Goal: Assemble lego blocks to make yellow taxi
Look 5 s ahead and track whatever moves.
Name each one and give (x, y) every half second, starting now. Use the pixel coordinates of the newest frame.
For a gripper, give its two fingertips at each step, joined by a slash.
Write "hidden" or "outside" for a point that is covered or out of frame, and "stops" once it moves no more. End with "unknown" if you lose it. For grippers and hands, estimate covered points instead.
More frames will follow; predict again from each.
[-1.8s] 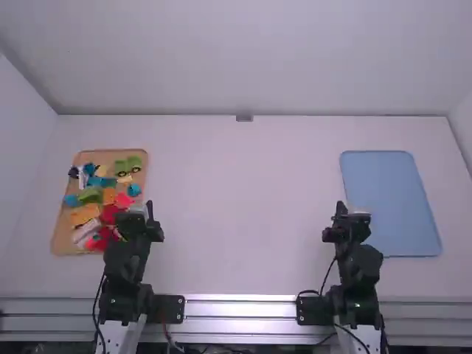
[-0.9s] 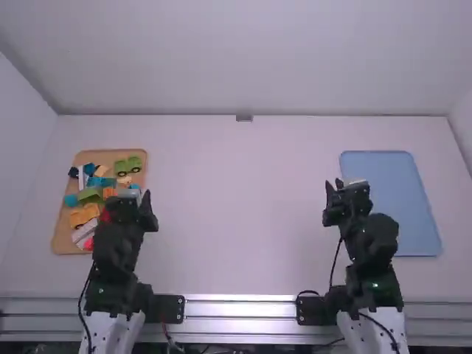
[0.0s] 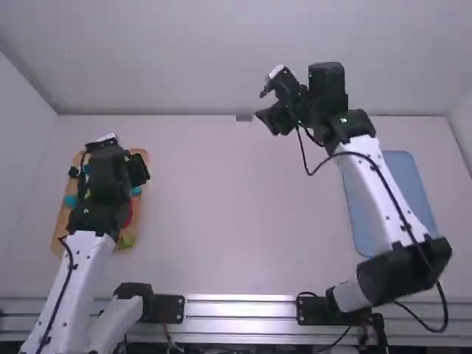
robot's left gripper: (110, 166)/(136, 157) (72, 185)/(98, 161) (57, 193)/(83, 165) (47, 193)/(75, 166) (47, 189)/(74, 161) (63, 178)/(90, 155) (45, 200)/(69, 173) (66, 213)/(88, 187) (78, 223)/(90, 199) (79, 221)/(91, 197) (82, 221)/(90, 201)
robot's right gripper: (256, 113)/(274, 95) (216, 155)/(218, 127) (211, 149)/(212, 120) (207, 145)/(211, 118) (208, 138)/(215, 112) (201, 142)/(206, 115) (201, 140)/(208, 114) stops

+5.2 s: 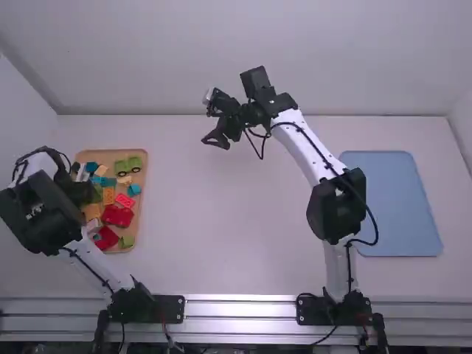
robot's left gripper: (84, 225)/(89, 204) (85, 218)/(87, 200) (83, 219)/(88, 200) (81, 219)/(90, 200) (84, 224)/(92, 204) (82, 225)/(89, 207) (85, 227)/(91, 210) (91, 226)/(94, 209) (89, 219)/(93, 205) (83, 213)/(92, 198) (161, 172)/(176, 175)
robot's right gripper: (204, 140)/(212, 114) (204, 140)/(213, 114) (204, 140)/(213, 114) (204, 141)/(213, 115) (204, 140)/(213, 115) (205, 141)/(213, 115) (204, 141)/(213, 115) (205, 142)/(213, 116) (204, 141)/(213, 115) (205, 139)/(213, 112) (218, 142)/(222, 115)

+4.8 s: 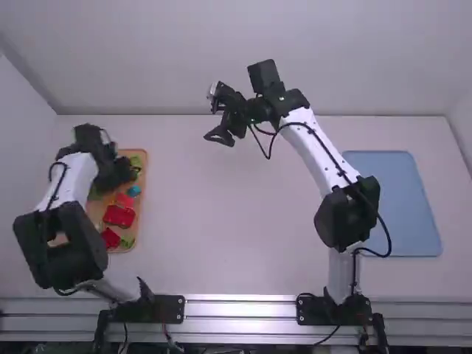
yellow wheeled car base: hidden (218, 178) (238, 217) stops
robot's left gripper: (121, 183)/(137, 177) (208, 180)/(219, 192) (230, 206)/(232, 222) (231, 205)/(230, 233) (219, 182)/(230, 208) (146, 173)/(174, 178) (102, 186)/(133, 171) (73, 197)/(100, 173) (70, 195)/(96, 172) (100, 159)/(130, 146) (114, 150)/(143, 139)
robot's right gripper: (207, 136)/(214, 108) (234, 149)/(233, 119) (251, 154)/(247, 118) (247, 158)/(242, 120) (237, 162)/(229, 124) (225, 152)/(222, 118) (209, 154)/(211, 122) (210, 151)/(214, 119) (208, 145)/(213, 113) stops

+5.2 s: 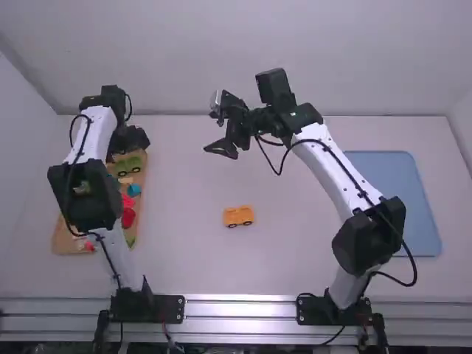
robot's left gripper: (114, 161)/(142, 150) (112, 172)/(136, 156) (119, 184)/(140, 165) (124, 187)/(133, 173) (126, 187)/(133, 176) (124, 185)/(131, 174) (126, 188)/(133, 177) (127, 187)/(132, 178) (126, 187)/(132, 177) (128, 186)/(133, 178) (129, 182)/(133, 177)

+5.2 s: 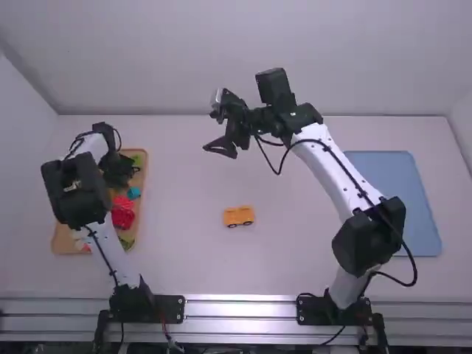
small pale yellow brick: hidden hidden hidden hidden hidden (196, 148) (207, 146) (217, 145) (215, 146) (217, 149) (225, 154)
robot's left gripper: (127, 185)/(131, 181) (126, 187)/(133, 178) (128, 184)/(131, 180) (110, 164)/(114, 159) (162, 145)/(168, 144) (199, 151)/(204, 154) (210, 150)/(216, 153) (212, 147)/(218, 150) (214, 145)/(219, 147) (206, 142)/(233, 154) (204, 145)/(222, 162)
robot's right gripper: (205, 147)/(211, 116) (205, 148)/(211, 117) (206, 151)/(212, 120) (204, 142)/(213, 113) (216, 126)/(230, 105) (225, 148)/(231, 134) (214, 151)/(220, 141) (212, 150)/(217, 141) (213, 143)/(217, 139) (212, 143)/(215, 138) (226, 148)/(228, 143)

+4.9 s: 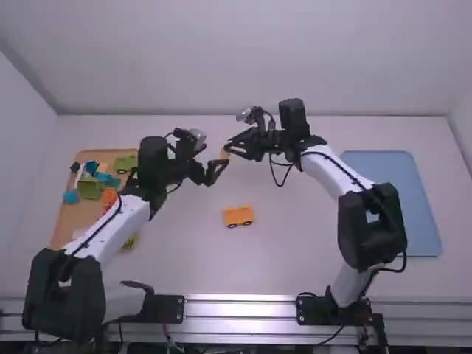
small pale yellow brick: (225, 153) (222, 158) (217, 164) (215, 164) (215, 164) hidden hidden hidden (206, 216) hidden (203, 218)
robot's left gripper: (207, 146)/(228, 161) (215, 157)/(221, 180) (218, 165)/(220, 176) (218, 166)/(219, 173) (212, 176)/(218, 177) (196, 196)/(205, 194) (193, 216)/(199, 211) (203, 217)/(205, 209) (204, 221)/(204, 213) (208, 231)/(207, 203) (191, 203)/(205, 178)
robot's right gripper: (225, 147)/(227, 143) (220, 163)/(220, 156) (217, 165)/(216, 157) (216, 167)/(215, 157) (225, 140)/(241, 117) (235, 130)/(265, 118) (239, 143)/(269, 130) (251, 164)/(270, 141) (242, 179)/(255, 150) stops

